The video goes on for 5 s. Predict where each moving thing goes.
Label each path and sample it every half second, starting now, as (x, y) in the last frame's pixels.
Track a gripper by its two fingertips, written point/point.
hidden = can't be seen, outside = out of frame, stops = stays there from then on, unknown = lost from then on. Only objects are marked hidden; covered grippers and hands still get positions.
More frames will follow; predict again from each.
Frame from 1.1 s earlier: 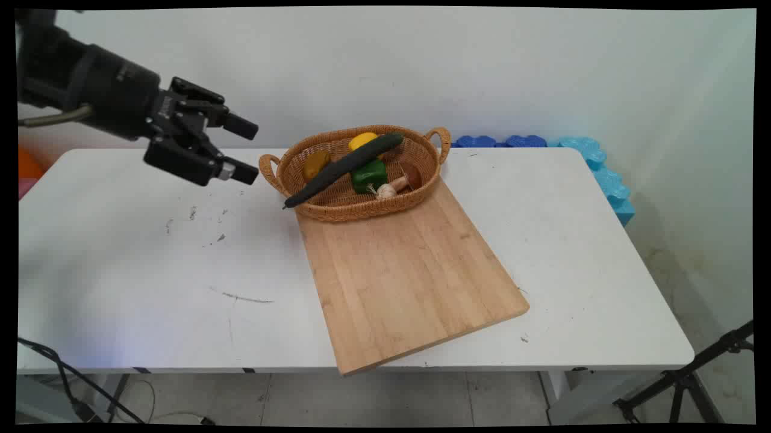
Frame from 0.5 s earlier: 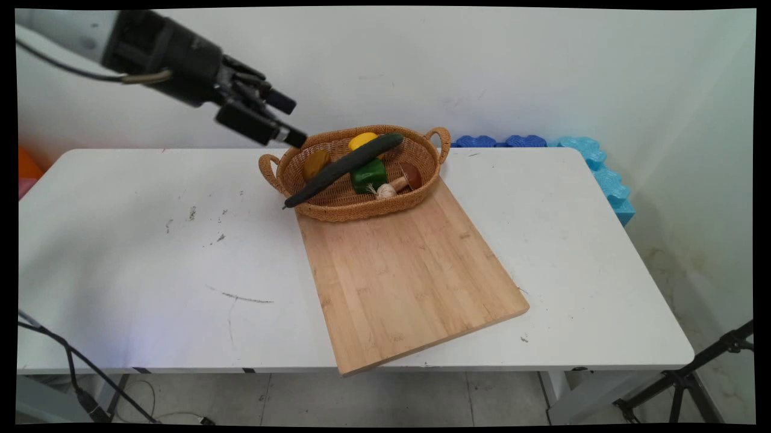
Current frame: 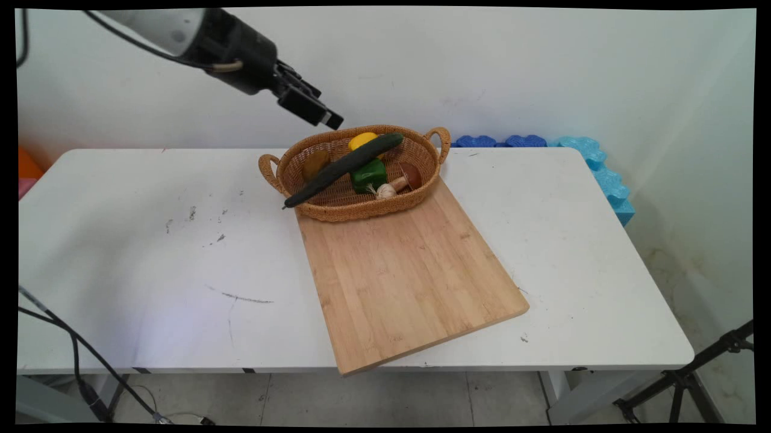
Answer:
green cucumber: (343, 166) (343, 166) (343, 166) (343, 166) (343, 166) (343, 164) (344, 163) (345, 147) (345, 123) (351, 131) (361, 168)
robot gripper: (340, 124)/(319, 95) (349, 133)/(329, 112) (353, 152)/(338, 133) (356, 159)/(342, 142) (358, 163)/(345, 146) (357, 163)/(347, 150) (357, 161)/(349, 150) (359, 148)/(350, 137) (360, 129)/(351, 115) (366, 139)/(357, 123) (376, 177)/(367, 161)

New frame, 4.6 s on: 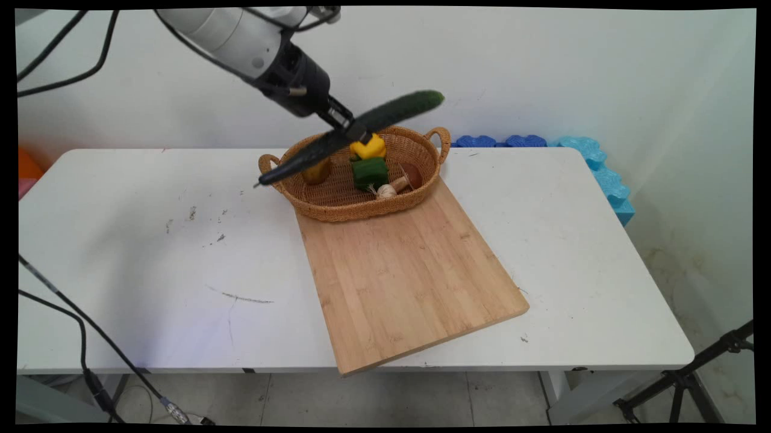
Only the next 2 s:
green cucumber: (352, 132) (363, 177) (374, 222) (385, 258) (394, 275)
robot gripper: (367, 141)/(358, 125) (378, 186)/(370, 170) (389, 232)/(381, 215) (399, 270)/(392, 252) (406, 289)/(399, 271)

